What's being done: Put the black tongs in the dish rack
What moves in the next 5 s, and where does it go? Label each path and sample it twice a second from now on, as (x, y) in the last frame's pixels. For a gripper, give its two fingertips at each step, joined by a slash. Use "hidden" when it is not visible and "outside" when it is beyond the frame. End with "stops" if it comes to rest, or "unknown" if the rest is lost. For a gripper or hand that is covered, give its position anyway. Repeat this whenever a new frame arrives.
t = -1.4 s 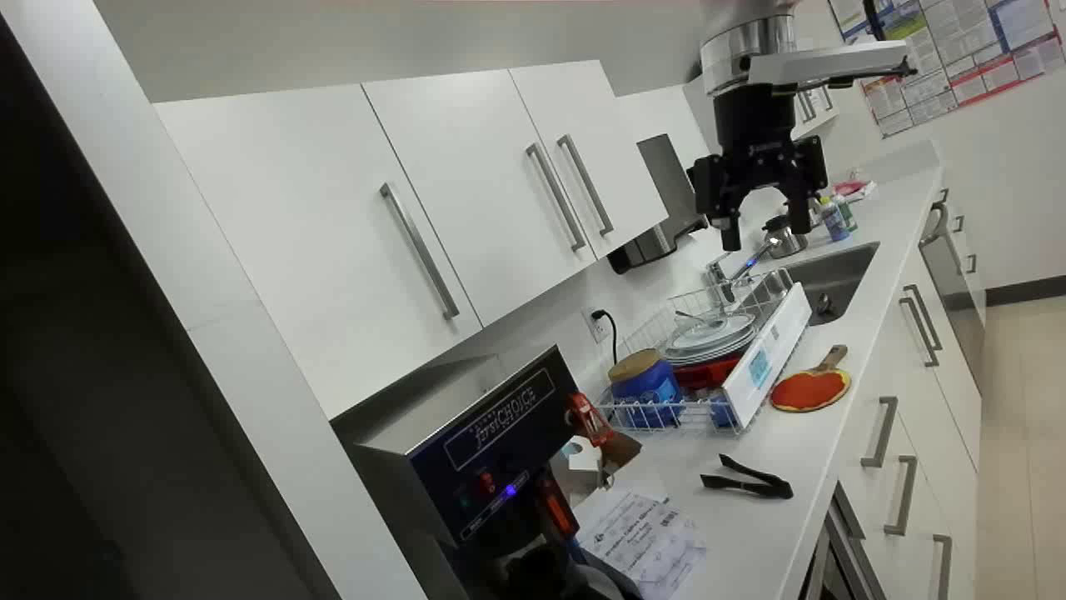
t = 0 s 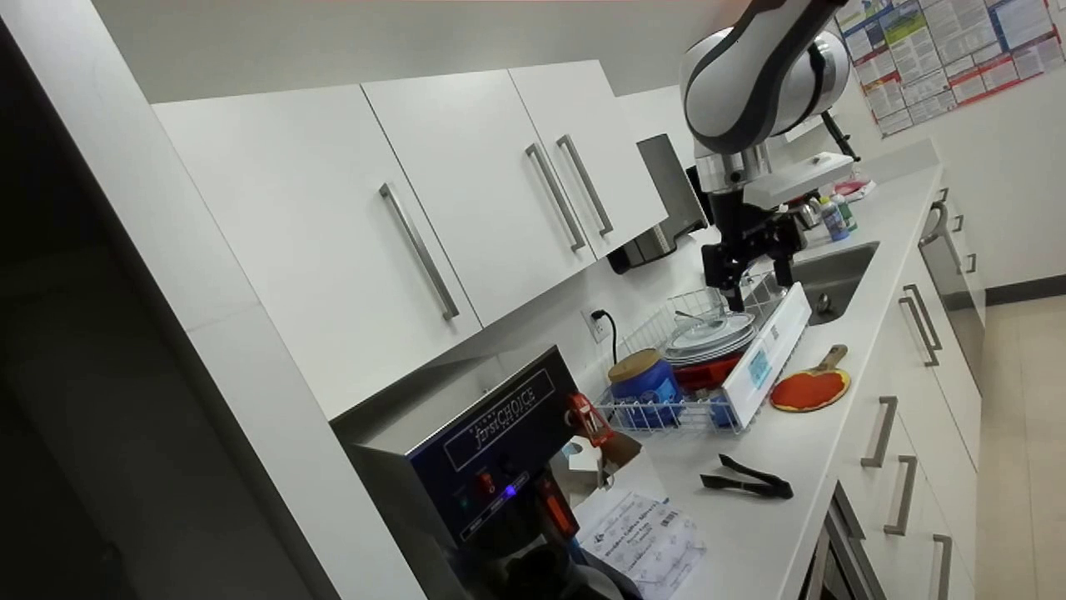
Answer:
gripper: (782, 286)/(739, 309) (765, 282)/(723, 304) (758, 334)/(719, 355) (765, 383)/(731, 408) (782, 404)/(753, 432) (784, 408)/(756, 436) (775, 411)/(748, 439) (766, 427)/(739, 456) (761, 446)/(738, 473) (753, 462)/(744, 473) (746, 462)/(744, 465)

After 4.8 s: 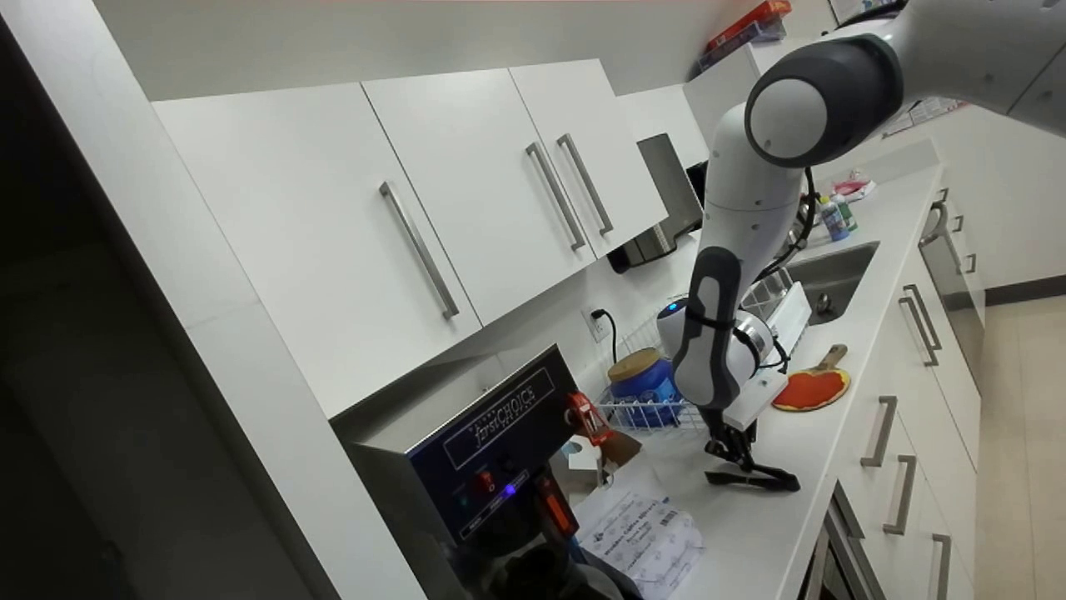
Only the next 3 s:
black tongs: (755, 475) (734, 436) (717, 387) (711, 370) (707, 372) (703, 375) (700, 378)
gripper: (749, 466)/(747, 469) (726, 429)/(725, 431) (709, 367)/(706, 369) (710, 363)/(708, 365) (694, 343)/(692, 344) (690, 346)/(688, 347) (697, 354)/(689, 357)

